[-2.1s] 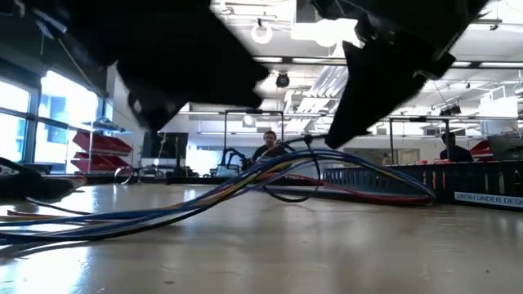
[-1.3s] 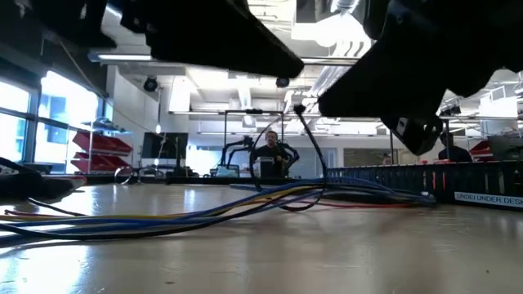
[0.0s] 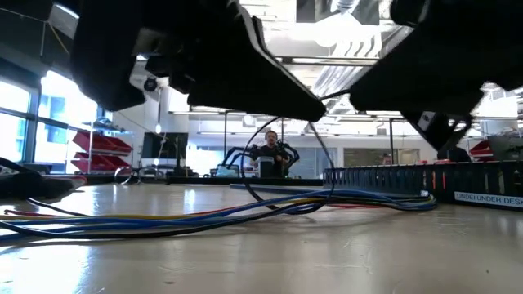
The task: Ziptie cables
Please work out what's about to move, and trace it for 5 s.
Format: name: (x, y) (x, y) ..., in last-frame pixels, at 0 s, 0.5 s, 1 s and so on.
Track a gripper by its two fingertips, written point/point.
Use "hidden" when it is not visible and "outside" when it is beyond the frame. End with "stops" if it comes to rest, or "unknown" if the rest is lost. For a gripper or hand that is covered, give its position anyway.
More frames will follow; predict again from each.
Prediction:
multicolored cable bundle: (219, 214) (219, 214) (219, 215) (219, 215) (219, 214) (219, 206) (219, 190) (219, 190) (220, 182) (222, 169) (226, 200)
black zip tie: (290, 157) (289, 156) (288, 156) (286, 156) (297, 152) (324, 139) (346, 126) (360, 124) (369, 124) (384, 123) (384, 159)
robot's left gripper: (325, 111)/(325, 111) (323, 121)/(323, 122) (328, 122)/(328, 122) (328, 122)/(328, 122) (325, 125)/(325, 125) (315, 137)/(315, 137) (314, 140)/(314, 140) (315, 140)/(315, 141) (318, 137)/(318, 137) (316, 140)/(316, 140) (299, 163)/(299, 164)
robot's right gripper: (354, 100)/(354, 100) (449, 3)/(446, 6) (350, 77)/(337, 70) (344, 112)/(338, 105) (350, 104)/(350, 104) outside outside (433, 36)/(410, 49) (327, 130)/(327, 127) (422, 139)/(422, 138) outside

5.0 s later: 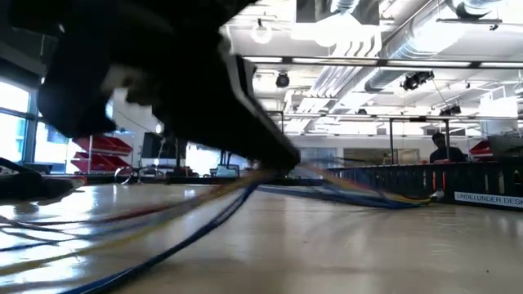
multicolored cable bundle: (226, 200) (229, 202) (227, 204) (226, 204) (225, 204) (220, 211) (214, 217) (214, 217) (218, 218) (216, 215) (203, 205)
black zip tie: (384, 159) (380, 155) (386, 165) (384, 166) (379, 165) (359, 173) (339, 180) (363, 128) (263, 192) (115, 241) (35, 216)
robot's left gripper: (299, 163)/(299, 164) (298, 167)/(298, 168) (291, 176)/(291, 176) (290, 176)/(290, 176) (295, 171)/(294, 171) (280, 188)/(280, 188) (253, 153)/(244, 156) (226, 149)/(221, 147) (219, 247)/(218, 256) (78, 212)/(77, 212) (57, 180)/(57, 180)
robot's right gripper: outside outside outside (360, 142)/(352, 137) (315, 171)/(315, 169) (390, 191)/(389, 191) (374, 169)/(357, 164) (450, 0)/(378, 32) outside outside/(453, 94) (437, 229)/(401, 209)

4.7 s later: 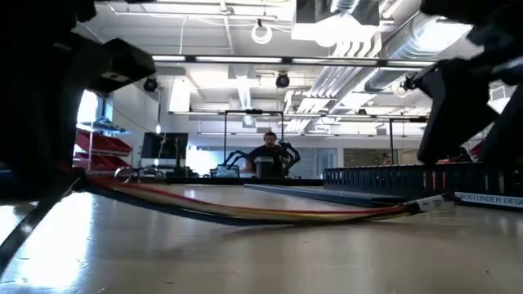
multicolored cable bundle: (208, 208) (200, 203) (248, 200) (229, 176) (194, 148) (216, 122) (412, 89) (458, 127) (459, 143) (461, 158) (462, 171)
black zip tie: (37, 216) (34, 216) (204, 244) (211, 196) (177, 129) (199, 101) (322, 120) (305, 152) (312, 155) (319, 158) (355, 151)
robot's left gripper: (53, 187)/(53, 187) (57, 180)/(57, 181) (175, 210)/(172, 212) (186, 233)/(163, 245) (188, 230)/(167, 241) (163, 222)/(162, 222) (298, 130)/(298, 130) (324, 139)/(324, 139) (328, 170)/(328, 170) (317, 162)/(317, 162) (324, 154)/(324, 154)
robot's right gripper: (479, 159)/(423, 159) (425, 223)/(411, 215) outside outside outside outside outside outside outside outside outside

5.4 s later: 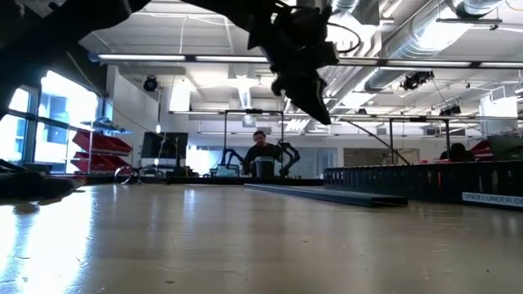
multicolored cable bundle: hidden hidden hidden hidden hidden hidden (288, 171) (253, 192) stops
black zip tie: (372, 135) (360, 129) (353, 125) (350, 119) (364, 105) (326, 81) (267, 63) (274, 73) stops
black slotted cable duct: (444, 183) (444, 183) (444, 183) (438, 178) (408, 152) (358, 145) (288, 162) (241, 184) stops
long black duct cover: (331, 194) (331, 194) (331, 194) (319, 194) (259, 194) (223, 193) (208, 193) hidden hidden hidden hidden
robot's left gripper: (326, 125)/(326, 125) (316, 139)/(316, 139) (273, 128)/(273, 128) (241, 160)/(241, 160) (232, 165)/(232, 165) (214, 67)/(214, 67) (182, 37)/(182, 37) (154, 65)/(154, 65) (118, 111)/(118, 111) (107, 121)/(107, 121) (112, 119)/(112, 119)
robot's right gripper: outside outside outside/(519, 132) (453, 183)/(458, 178) (450, 190)/(450, 190) (383, 118)/(383, 118) (357, 165)/(357, 165) (341, 179)/(336, 179) (239, 125)/(237, 132) (189, 173)/(198, 172) (207, 211)/(214, 204)

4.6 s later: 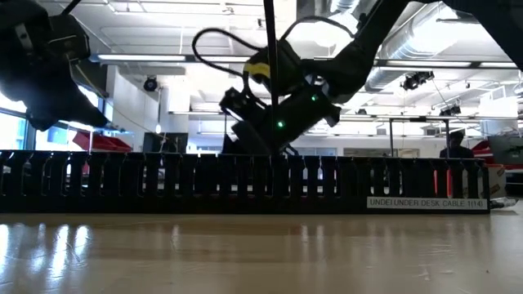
multicolored cable bundle: (253, 192) (253, 192) (253, 192) (253, 192) (253, 192) (253, 192) (253, 192) (253, 192) (257, 192) (265, 192) (268, 188)
black slotted cable duct: (241, 184) (241, 184) (241, 184) (241, 184) (241, 184) (241, 184) (241, 184) (241, 184) (244, 184) (255, 184) (260, 181)
long black duct cover: hidden hidden hidden hidden hidden (239, 122) (239, 122) (240, 124) (245, 128) (252, 143) (253, 142)
robot's left gripper: (106, 121)/(106, 121) (114, 116)/(114, 116) (126, 89)/(126, 89) (125, 22)/(125, 22) (122, 10)/(122, 10) (67, 27)/(67, 27) (36, 65)/(36, 65) (42, 93)/(42, 93) (47, 138)/(47, 138) (57, 145)/(57, 145) (127, 96)/(127, 96)
robot's right gripper: (196, 181)/(205, 178) (214, 218)/(219, 212) (228, 210)/(231, 205) (249, 181)/(248, 179) (271, 120)/(268, 126) (251, 91)/(249, 106) (250, 119)/(249, 130) (255, 121)/(253, 131) (259, 124)/(256, 133) (266, 147)/(263, 153) (266, 150)/(263, 156)

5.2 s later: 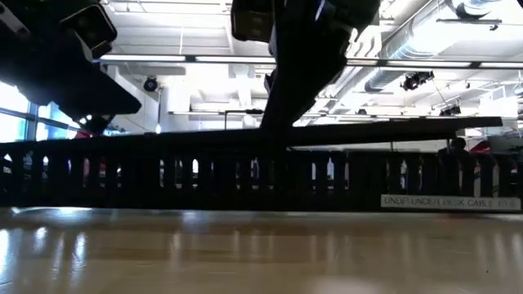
multicolored cable bundle: (268, 186) (282, 194) stops
black zip tie: (283, 72) (279, 73) (279, 73) (279, 73) (285, 118) (293, 174) (301, 230) (282, 225) (256, 204) (262, 204) (289, 218)
black slotted cable duct: (260, 179) (274, 186) stops
long black duct cover: (252, 139) (270, 145) (270, 145) (270, 145) (271, 146) (272, 147) (273, 148) (274, 150) (274, 153) stops
robot's left gripper: (136, 107)/(136, 107) (172, 120)/(172, 120) (182, 119)/(168, 112) (189, 99)/(166, 87) (207, 92)/(191, 82) (227, 94)/(217, 81) (243, 156)/(243, 156) (226, 183)/(226, 183) (224, 185)/(224, 185) (227, 183)/(227, 183) (237, 175)/(237, 175)
robot's right gripper: (264, 138)/(261, 146) (264, 141)/(264, 141) (276, 86)/(275, 88) (258, 87)/(263, 112) (262, 175)/(265, 174) (266, 183)/(267, 181) (269, 185)/(268, 182) (268, 185)/(266, 181) (287, 116)/(277, 130) (405, 35)/(393, 47) (378, 41)/(378, 41)

